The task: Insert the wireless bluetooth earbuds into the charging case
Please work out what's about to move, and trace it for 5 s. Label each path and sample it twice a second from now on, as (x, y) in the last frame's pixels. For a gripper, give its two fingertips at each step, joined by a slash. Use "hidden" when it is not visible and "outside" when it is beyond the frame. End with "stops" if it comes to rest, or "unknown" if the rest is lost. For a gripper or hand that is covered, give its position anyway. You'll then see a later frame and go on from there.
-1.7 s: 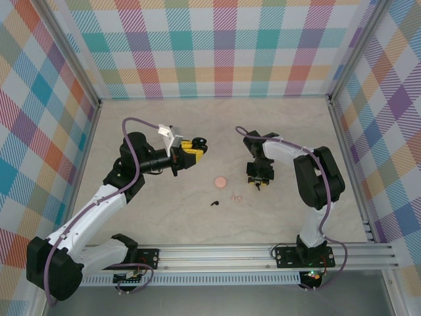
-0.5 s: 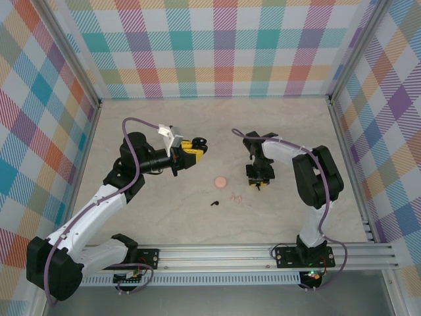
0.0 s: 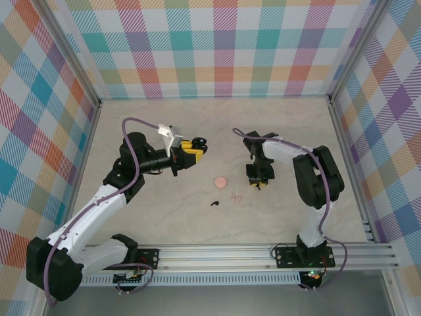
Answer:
black charging case: (199, 145) (202, 146) (205, 147) (209, 149) (213, 152) (218, 155) (222, 156) stops
black earbud: (258, 187) (256, 183) (253, 176) (248, 165) (244, 156) (238, 151) (233, 150) (229, 150) stops
robot's left gripper: (200, 148)/(202, 151) (200, 147)/(202, 150) (205, 150)/(208, 152) (210, 152)/(212, 154) (213, 154)/(215, 156) (218, 158)/(221, 161) (222, 159)/(224, 162) stops
robot's right gripper: (255, 184)/(259, 184) (255, 182)/(259, 183) (250, 171)/(253, 172) (246, 161)/(248, 162) (243, 151)/(245, 152) (237, 146)/(239, 147) (231, 146)/(232, 147) (228, 147)/(229, 148) stops

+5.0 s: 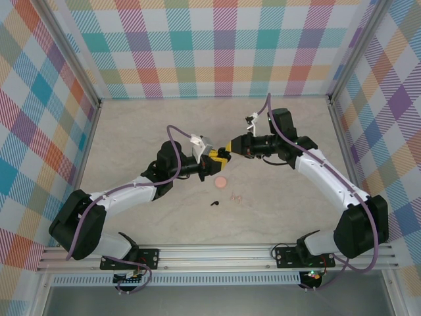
robot's right gripper: (226, 149)/(228, 150) (225, 151)/(227, 151) (225, 151)/(229, 153) (224, 151)/(229, 152) (222, 152)/(228, 153) (225, 150)/(232, 152) (224, 151)/(231, 152) (224, 151)/(231, 152) (230, 145)/(234, 145) (229, 146)/(232, 146) (233, 146)/(237, 147)

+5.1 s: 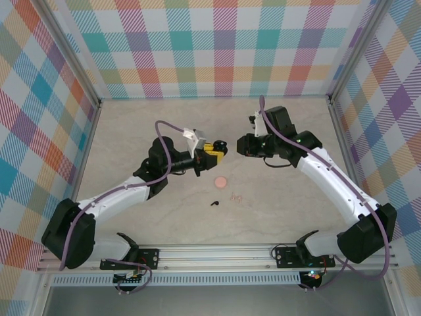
black charging case: (220, 147) (211, 145) (202, 142) stops
black earbud: (223, 149) (214, 147) (205, 144) stops
robot's left gripper: (220, 150)/(222, 153) (204, 140)/(206, 143) (200, 144)/(202, 148) stops
robot's right gripper: (236, 147)/(240, 148) (229, 173)/(235, 174) (213, 198)/(221, 198) (209, 204)/(219, 204) (207, 202)/(217, 202) (210, 202)/(218, 201) stops

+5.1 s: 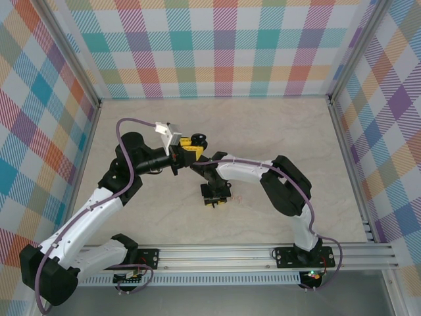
black earbud: (214, 204) (214, 204) (214, 204) (214, 204) (214, 204) (215, 204) (222, 184) (243, 178) (249, 182) stops
robot's right gripper: (211, 203)/(218, 202) (212, 201)/(219, 200) (210, 199)/(217, 198) (211, 203)/(218, 202) (211, 203)/(218, 202) (213, 202)/(217, 201) (219, 181)/(223, 182) (244, 173)/(247, 175) (246, 179)/(253, 181) stops

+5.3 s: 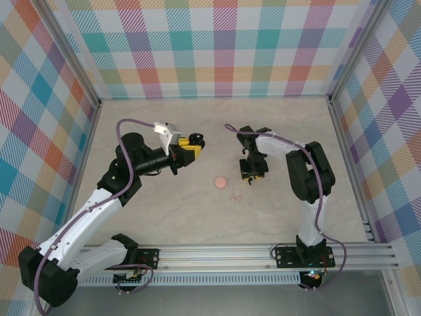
black charging case: (197, 142) (197, 142) (197, 142) (197, 142) (199, 143) (205, 144) (212, 147) (217, 148) stops
black earbud: (200, 144) (200, 144) (200, 144) (201, 144) (203, 144) (208, 145) (216, 148) (220, 149) hidden hidden hidden
black earbud: (250, 181) (250, 181) (251, 181) (252, 179) (247, 164) (241, 147) (231, 144) (220, 145) stops
robot's left gripper: (197, 144)/(199, 147) (197, 144)/(199, 147) (197, 145)/(199, 148) (197, 145)/(200, 148) (198, 145)/(201, 148) (206, 147)/(208, 150) (214, 150)/(216, 153) (218, 151)/(220, 155) stops
robot's right gripper: (246, 179)/(254, 179) (246, 180)/(254, 180) (248, 180)/(253, 180) (250, 179)/(254, 180) (245, 159)/(248, 160) (239, 144)/(242, 144) (230, 139)/(232, 139) (219, 140)/(221, 139) stops

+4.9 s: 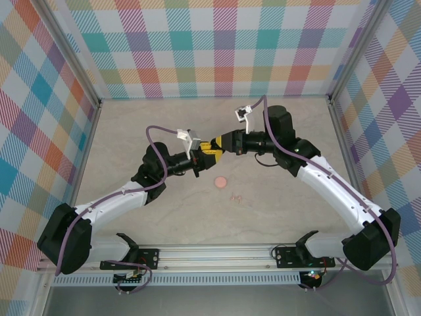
robot's right gripper: (217, 140)/(219, 140) (216, 141)/(219, 140) (216, 142)/(219, 141) (216, 142)/(219, 141) (216, 142)/(220, 140) (215, 142)/(219, 141) (215, 143)/(219, 142) (214, 144)/(219, 142) (215, 144)/(220, 142) (215, 145)/(221, 143) (220, 142)/(228, 139)

